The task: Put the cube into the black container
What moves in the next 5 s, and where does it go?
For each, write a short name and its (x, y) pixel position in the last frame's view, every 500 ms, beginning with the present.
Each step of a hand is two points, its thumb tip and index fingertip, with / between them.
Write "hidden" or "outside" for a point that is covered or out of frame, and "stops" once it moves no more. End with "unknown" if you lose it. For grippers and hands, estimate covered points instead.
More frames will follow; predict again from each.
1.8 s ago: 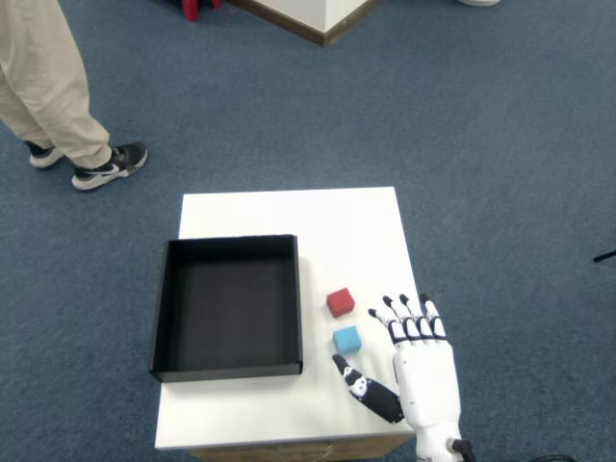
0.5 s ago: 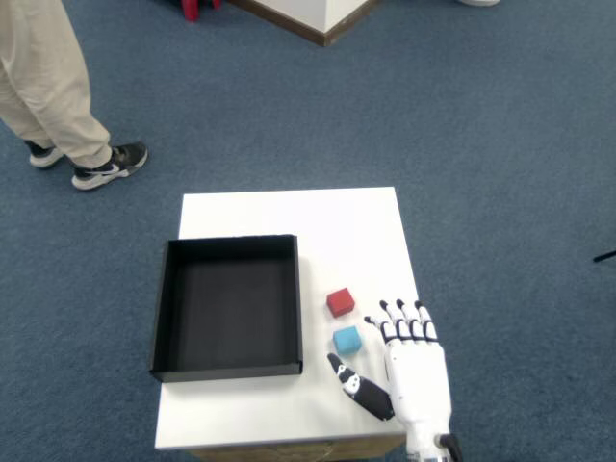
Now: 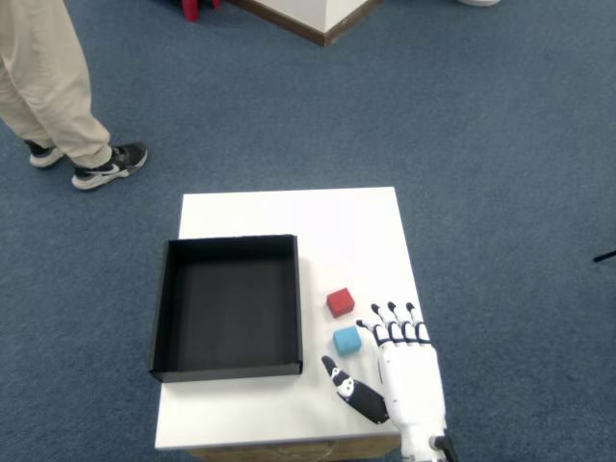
right robot hand: (324, 358)/(359, 322) (331, 351)/(355, 325) (333, 350)/(357, 326) (335, 349)/(359, 327) (338, 349)/(362, 329) (336, 354)/(364, 330) (326, 356)/(356, 328) (323, 359)/(351, 330) (334, 359)/(360, 335) (342, 360)/(366, 338) (342, 361)/(365, 340)

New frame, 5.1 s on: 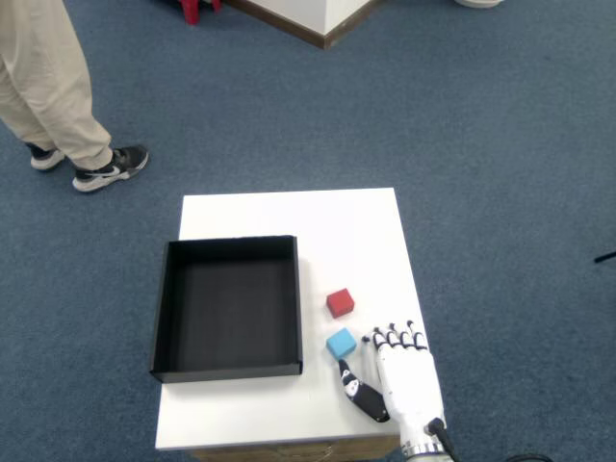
blue cube: (342, 344) (339, 345) (327, 349) (325, 350) (323, 349) (323, 349) (324, 349) (320, 354) (320, 361) (328, 356) (333, 352)
right robot hand: (342, 361)/(365, 340) (328, 365)/(354, 344) (316, 369)/(343, 346) (312, 365)/(339, 344) (311, 357)/(336, 341) (312, 354)/(336, 340) (314, 356)/(337, 342) (313, 359)/(332, 346) (315, 358)/(336, 366) (314, 355)/(335, 339) (316, 355)/(336, 321)

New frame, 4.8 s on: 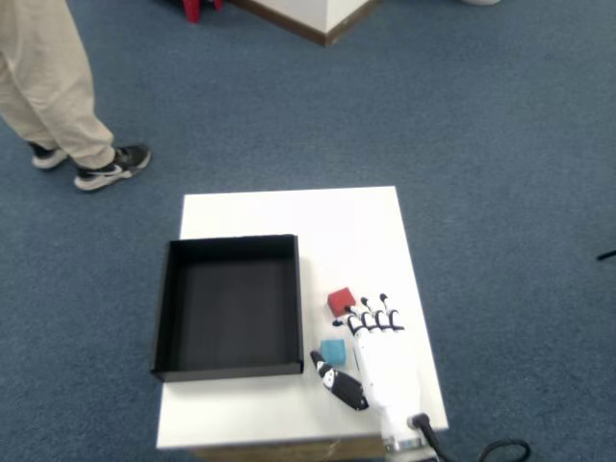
right robot hand: (314, 353)/(335, 323) (318, 356)/(339, 319) (324, 359)/(343, 315) (332, 357)/(344, 319) (327, 362)/(334, 327) (321, 364)/(324, 324) (320, 369)/(323, 324) (323, 373)/(326, 325) (324, 370)/(328, 323) (324, 366)/(330, 320) (324, 364)/(331, 322)

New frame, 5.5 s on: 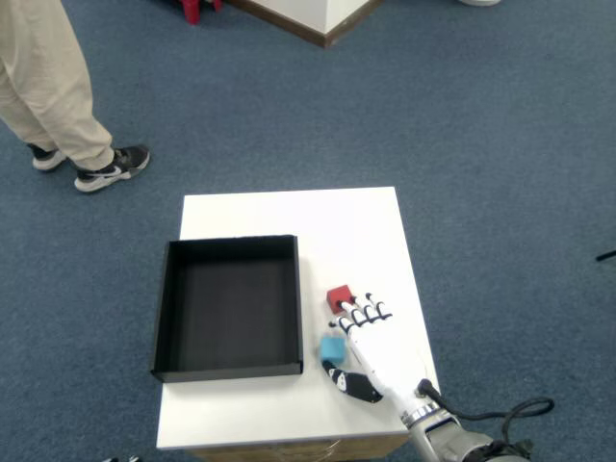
blue cube: (332, 349) (333, 349) (333, 348) (334, 347) (336, 349) (338, 354) (340, 357) (340, 353) (333, 337) (316, 314) (293, 297)
red cube: (340, 299) (340, 298) (342, 297) (344, 297) (346, 298) (345, 283) (345, 265) (345, 256) stops
right robot hand: (325, 363)/(331, 324) (325, 362)/(332, 324) (326, 361)/(333, 324) (329, 360)/(337, 325) (332, 361)/(342, 335) (333, 367)/(345, 341) (335, 370)/(346, 344) (334, 367)/(346, 341) (325, 351)/(339, 324) (307, 329)/(320, 299) (284, 313)/(295, 278)
left robot hand: (162, 460)/(137, 458) (167, 460)/(143, 454) (171, 460)/(148, 451) (173, 460)/(150, 450) (174, 460)/(151, 449) (174, 460)/(151, 450) (171, 460)/(148, 453) (166, 460)/(142, 453) (159, 460)/(135, 451) (149, 460)/(124, 451) (142, 460)/(117, 451)

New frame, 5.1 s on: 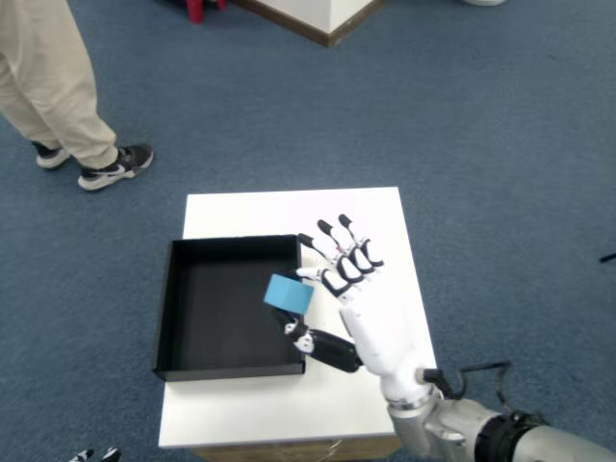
blue cube: (289, 294) (253, 290) (239, 283) (234, 283) (216, 282) (216, 283) (267, 321) (280, 329) stops
right robot hand: (279, 310)/(290, 274) (242, 307)/(254, 272) (230, 299)/(241, 266) (227, 299)/(237, 267) (210, 298)/(220, 267) (208, 299)/(218, 267) (214, 300)/(223, 268) (223, 295)/(235, 258) (270, 292)/(287, 238) (463, 263)/(455, 237) (455, 269)/(440, 252)
left robot hand: (141, 460)/(115, 450) (151, 460)/(126, 452) (164, 460)/(141, 456) (178, 460)/(155, 457) (184, 460)/(161, 459) (189, 460)/(167, 458) (190, 460)/(167, 458) (179, 460)/(155, 456) (157, 460)/(133, 451) (163, 460)/(139, 449) outside

